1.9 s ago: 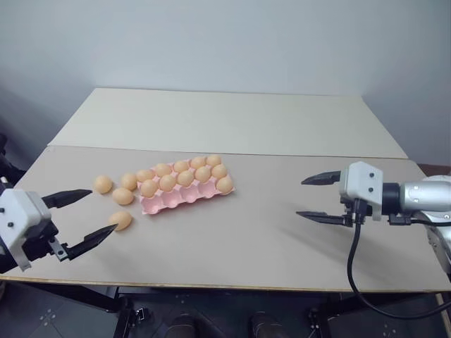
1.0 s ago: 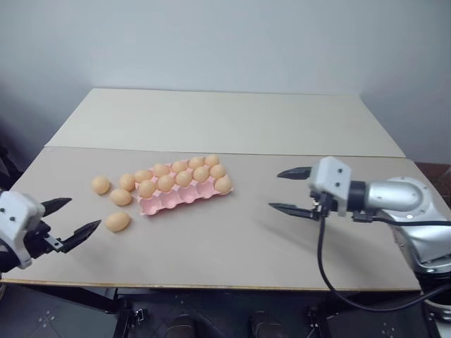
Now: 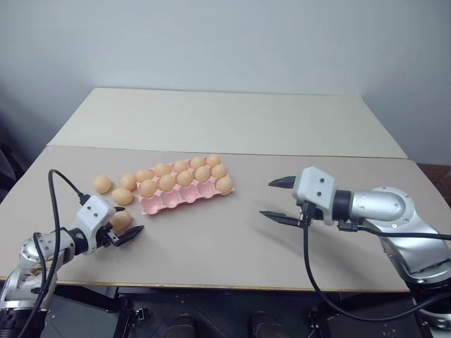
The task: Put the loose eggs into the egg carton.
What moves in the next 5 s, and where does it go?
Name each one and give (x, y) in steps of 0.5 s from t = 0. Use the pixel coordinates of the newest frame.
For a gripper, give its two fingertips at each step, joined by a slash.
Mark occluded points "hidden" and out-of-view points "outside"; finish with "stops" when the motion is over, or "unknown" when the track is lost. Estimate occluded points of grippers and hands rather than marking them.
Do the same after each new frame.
brown egg: (120, 221) (115, 232) (162, 173) (201, 174) (206, 177) (208, 187) stops
left gripper: (125, 208)/(144, 226) (123, 220)/(134, 231) (173, 161)/(182, 172) (211, 161)/(219, 175) (208, 155)/(221, 180) (178, 160)/(194, 186) (122, 188)/(146, 212) (90, 194)/(120, 213) (94, 189)/(123, 203) (108, 189)/(134, 200) (114, 190)/(136, 200)
right gripper: (268, 184)/(259, 211) (268, 184)/(259, 211) (275, 174)/(263, 200) (288, 173)/(271, 196) (291, 173)/(272, 195) (287, 172)/(270, 196) (274, 181)/(263, 209) (268, 185)/(260, 214) (270, 187)/(261, 216) (273, 189)/(263, 217) (275, 188)/(265, 216)

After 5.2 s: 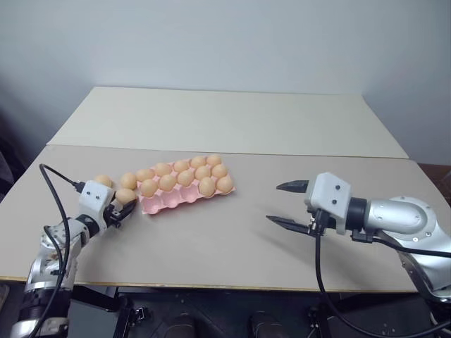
brown egg: (125, 197) (135, 178) (181, 177) (189, 185) (190, 193) stops
brown egg: (103, 184) (103, 184) (103, 184) (103, 184) (103, 184) (103, 184) (103, 184) (103, 184) (103, 184) (104, 183) (117, 169)
left gripper: (117, 191)/(137, 199) (128, 170)/(148, 184) (176, 169)/(190, 184) (185, 169)/(197, 188) (162, 168)/(179, 190) (88, 185)/(114, 203) (59, 187)/(90, 198) (67, 182)/(97, 190) (84, 179)/(111, 186) (96, 177)/(116, 183) (110, 163)/(131, 170)
right gripper: (276, 188)/(266, 215) (276, 187)/(266, 215) (283, 187)/(268, 213) (285, 187)/(270, 213) (283, 184)/(268, 211) (272, 180)/(260, 209) (267, 183)/(256, 213) (268, 184)/(258, 214) (271, 184)/(260, 214) stops

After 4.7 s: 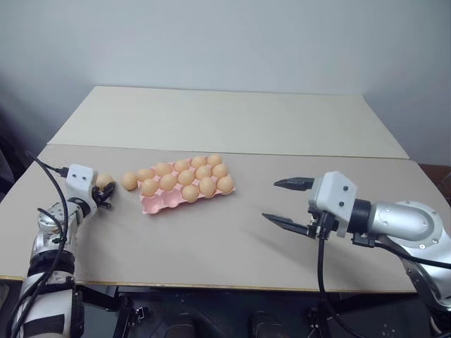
brown egg: (104, 182) (126, 160) (170, 184) (171, 193) (172, 196) stops
brown egg: (129, 182) (129, 182) hidden hidden hidden (129, 182) (129, 182) (129, 182) (129, 182) (129, 182) (113, 189)
left gripper: (95, 176)/(115, 182) (120, 154)/(141, 163) (166, 176)/(180, 189) (172, 175)/(182, 192) (163, 168)/(173, 187) (81, 195)/(99, 211) (77, 194)/(102, 210) (97, 181)/(121, 197) (121, 172)/(140, 189) (126, 172)/(142, 186) (111, 180)/(128, 190)

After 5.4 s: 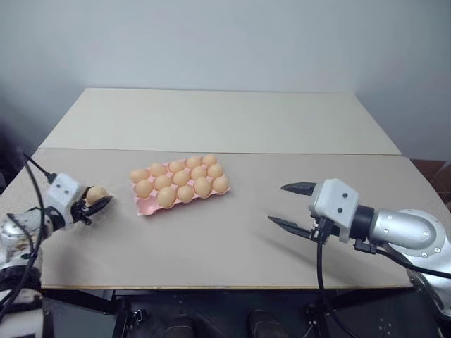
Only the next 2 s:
brown egg: (97, 196) (124, 190) (145, 194) (152, 203) (152, 203)
left gripper: (94, 187)/(113, 196) (128, 180)/(141, 193) (149, 181)/(157, 197) (135, 183)/(145, 203) (103, 194)/(116, 216)
right gripper: (280, 188)/(267, 216) (280, 185)/(266, 213) (280, 183)/(266, 211) (281, 185)/(268, 214) (288, 190)/(276, 220)

